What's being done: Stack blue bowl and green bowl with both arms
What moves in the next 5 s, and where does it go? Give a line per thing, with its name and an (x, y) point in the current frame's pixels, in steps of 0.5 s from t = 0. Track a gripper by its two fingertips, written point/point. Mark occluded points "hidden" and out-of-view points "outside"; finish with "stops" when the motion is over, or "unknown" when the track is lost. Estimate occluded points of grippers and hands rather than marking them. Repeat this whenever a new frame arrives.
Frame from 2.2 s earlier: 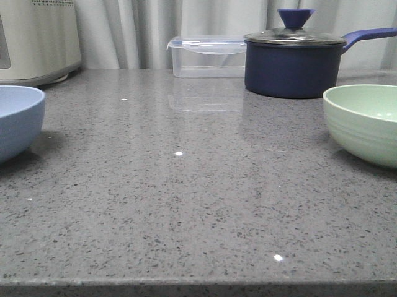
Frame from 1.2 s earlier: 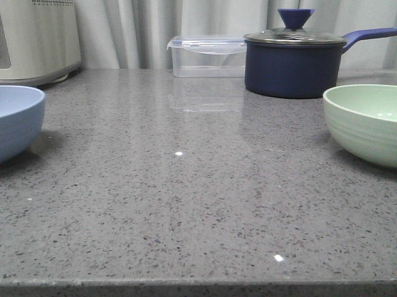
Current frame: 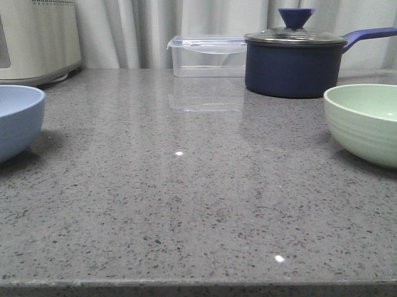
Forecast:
green bowl: (368, 125) (368, 125) (368, 125) (368, 125) (348, 122) (296, 116) (243, 109) (200, 112) (176, 125) stops
robot's right gripper: outside outside outside outside outside outside (348, 70)/(350, 71) (229, 103)/(232, 103) (218, 108)/(235, 108) (237, 60)/(256, 62) (281, 103)/(281, 103)

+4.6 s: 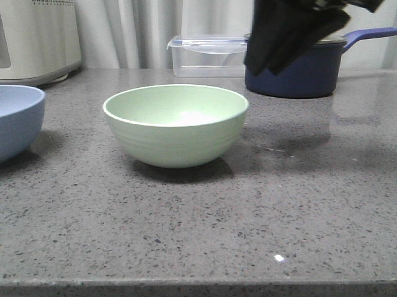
blue bowl: (17, 122) (17, 122) (17, 122) (17, 122) (17, 122) (16, 121) (16, 121) (16, 112) (50, 62) (111, 52) (154, 74)
robot's left gripper: outside outside outside outside outside outside outside outside outside (60, 47)/(62, 47) (93, 68)/(95, 68)
robot's right gripper: (251, 64)/(267, 65) (280, 109)/(280, 109) (251, 137)/(251, 137) (244, 138)/(244, 138) stops

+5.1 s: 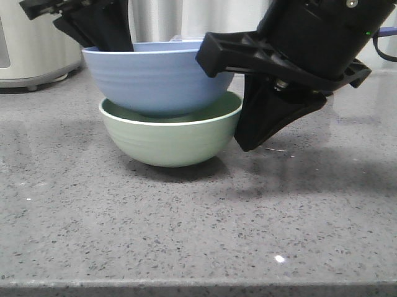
blue bowl: (159, 78) (169, 99) (167, 101) stops
robot's left gripper: (98, 70)/(99, 70) (99, 68)/(109, 67) (94, 69)/(117, 65) (15, 20)/(35, 19) outside outside outside outside outside outside outside
robot's right gripper: (242, 136)/(242, 136) (242, 136)/(242, 136) (242, 136)/(242, 136) (298, 93)/(298, 93) outside outside outside outside stops

